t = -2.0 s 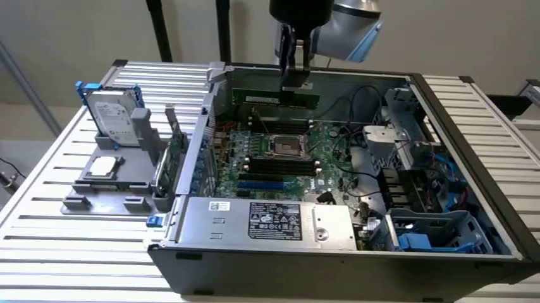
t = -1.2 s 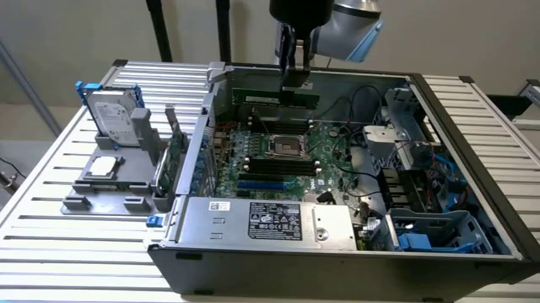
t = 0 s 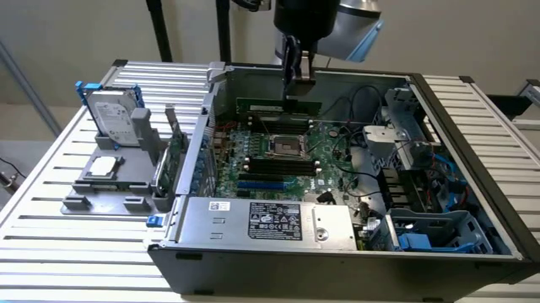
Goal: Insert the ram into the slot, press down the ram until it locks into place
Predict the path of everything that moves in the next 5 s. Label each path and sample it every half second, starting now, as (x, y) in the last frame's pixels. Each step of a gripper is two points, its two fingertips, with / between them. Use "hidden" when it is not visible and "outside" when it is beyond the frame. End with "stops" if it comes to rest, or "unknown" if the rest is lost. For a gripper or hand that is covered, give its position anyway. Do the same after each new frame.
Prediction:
green RAM stick: (278, 108) (284, 109) (289, 111) (293, 113) (291, 116) (290, 120) (289, 125) (288, 131) (287, 135) (286, 139) (285, 142)
gripper: (292, 99)/(292, 100) (300, 103)/(301, 104) (305, 105)/(306, 106) (304, 106)/(304, 107) (303, 109)/(303, 110) (301, 113)/(301, 114) (298, 118)/(299, 119) (297, 123)/(297, 125) (296, 128)/(296, 129) (294, 131)/(294, 132) (293, 134)/(294, 135)

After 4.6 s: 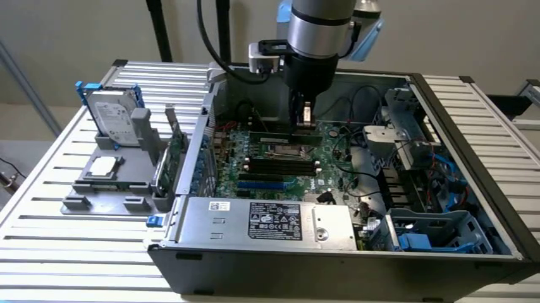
green RAM stick: (286, 140) (285, 143) (284, 146) (284, 150) (284, 154) (284, 156) (284, 158) stops
gripper: (294, 132)/(294, 133) (293, 135)/(293, 136) (293, 138)/(293, 139) (292, 142)/(292, 143) (292, 145)/(292, 146) (291, 148)/(291, 149) (291, 150)/(291, 151) stops

